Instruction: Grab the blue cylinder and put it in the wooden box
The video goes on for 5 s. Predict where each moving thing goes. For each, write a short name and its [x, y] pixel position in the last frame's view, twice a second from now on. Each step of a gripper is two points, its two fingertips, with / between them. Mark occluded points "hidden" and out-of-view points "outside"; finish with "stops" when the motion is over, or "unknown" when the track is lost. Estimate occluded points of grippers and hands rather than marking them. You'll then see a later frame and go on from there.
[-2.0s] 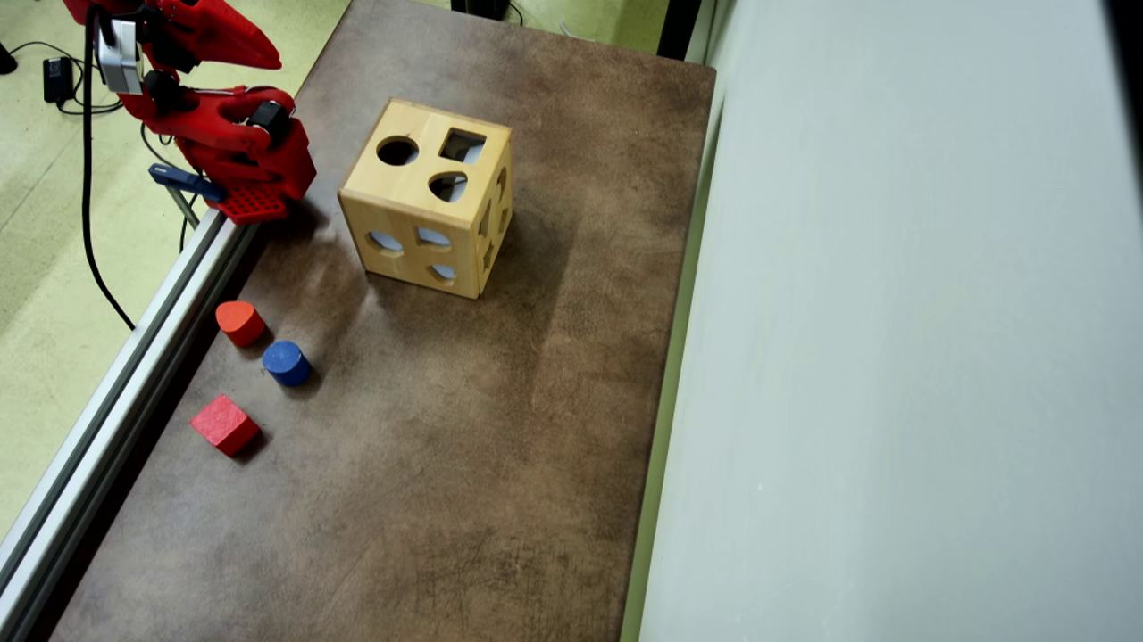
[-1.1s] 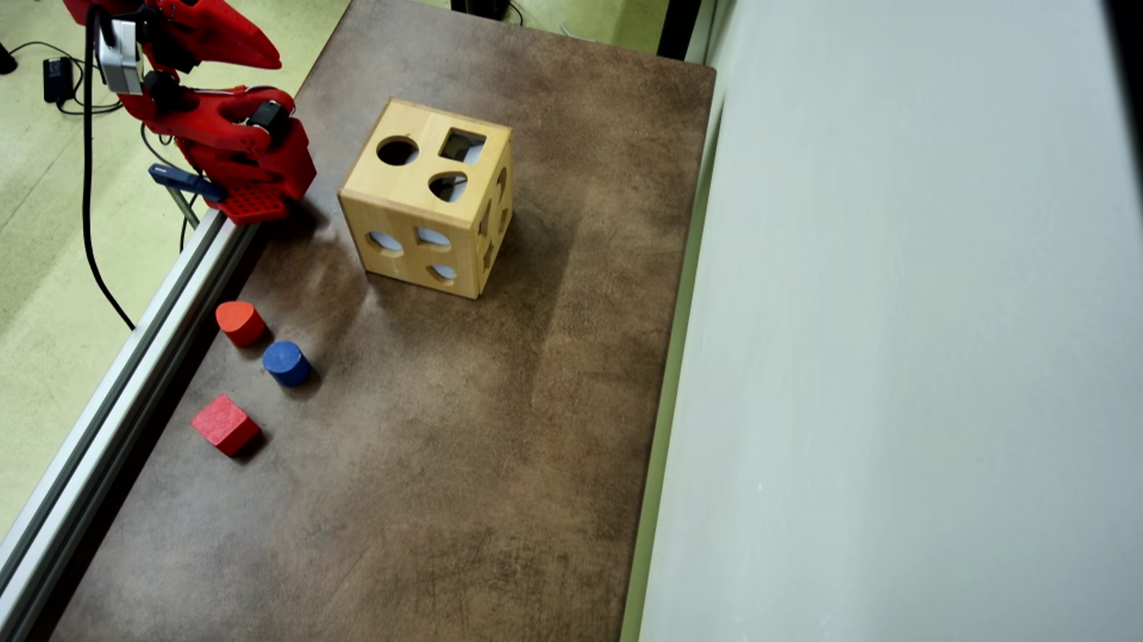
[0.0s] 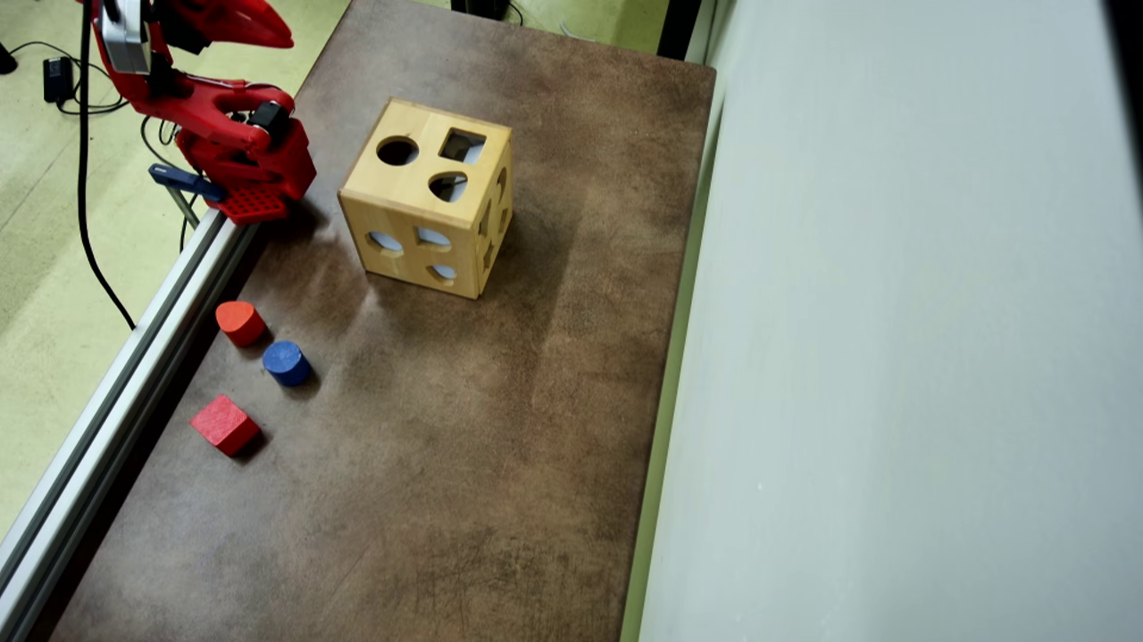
gripper: [304, 52]/[304, 50] [299, 113]/[299, 113] [254, 205]/[254, 205] [259, 263]/[259, 264] [276, 287]/[277, 289] [275, 316]/[275, 317] [273, 325]/[274, 326] [274, 324]/[275, 327] [275, 323]/[287, 348] [277, 304]/[296, 344] [264, 306]/[280, 348]

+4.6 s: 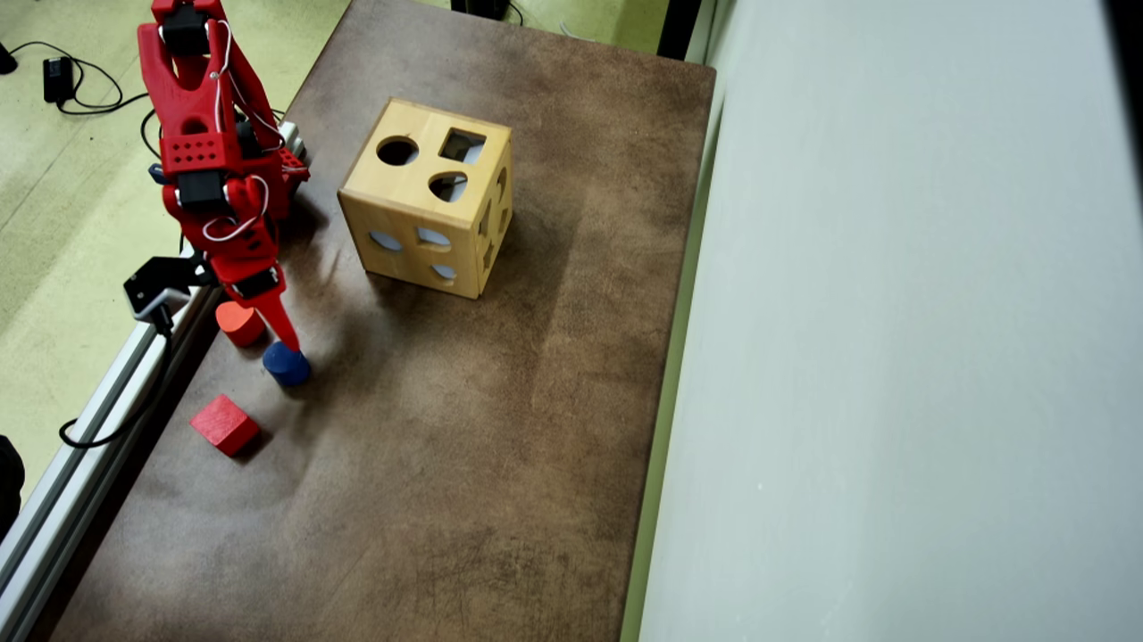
gripper: [271, 302]/[288, 343] [263, 312]/[277, 354] [264, 324]/[279, 368] [269, 326]/[285, 370] [272, 340]/[289, 385] [287, 340]/[307, 383] [285, 340]/[305, 383] [275, 338]/[291, 383] [276, 339]/[292, 383] stops

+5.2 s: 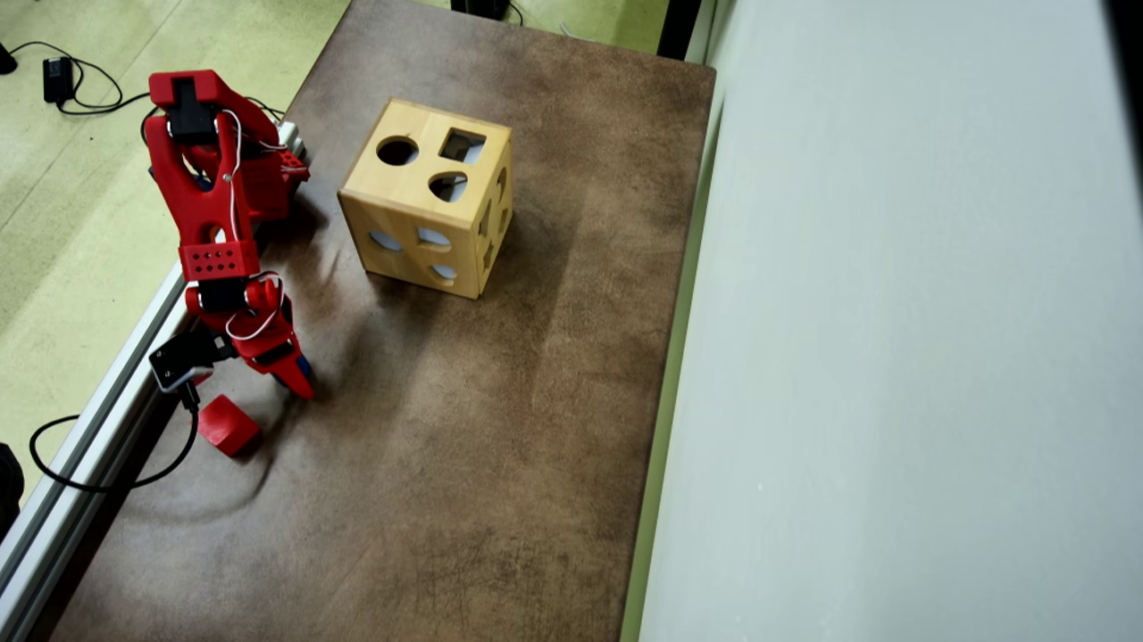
blue cylinder: [291, 366] [291, 366] [291, 366] [286, 362] [283, 359] [282, 358] [282, 358] [280, 339] [276, 307] [297, 263] [356, 204]
gripper: [282, 338]/[300, 381] [282, 338]/[296, 372] [282, 338]/[295, 372] [274, 339]/[287, 373] [275, 339]/[285, 366] [275, 339]/[285, 365] [275, 339]/[283, 362] [275, 339]/[283, 360] [263, 336]/[270, 357] [275, 260]/[287, 278] [359, 214]/[378, 226]

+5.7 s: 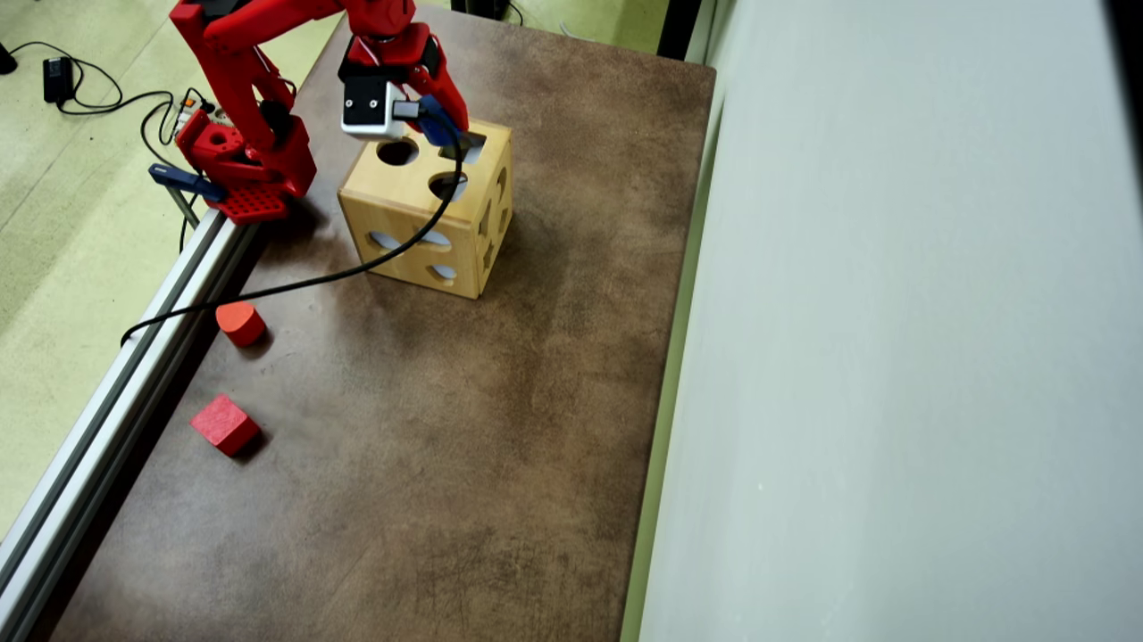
blue cylinder: [439, 121] [425, 103] [403, 107] [390, 116] [388, 123] [390, 131] [391, 138] stops
gripper: [423, 135]/[447, 137] [416, 117]/[440, 116] [391, 118]/[415, 117] [377, 124]/[402, 124] [373, 130]/[397, 131] [374, 143]/[399, 147] stops

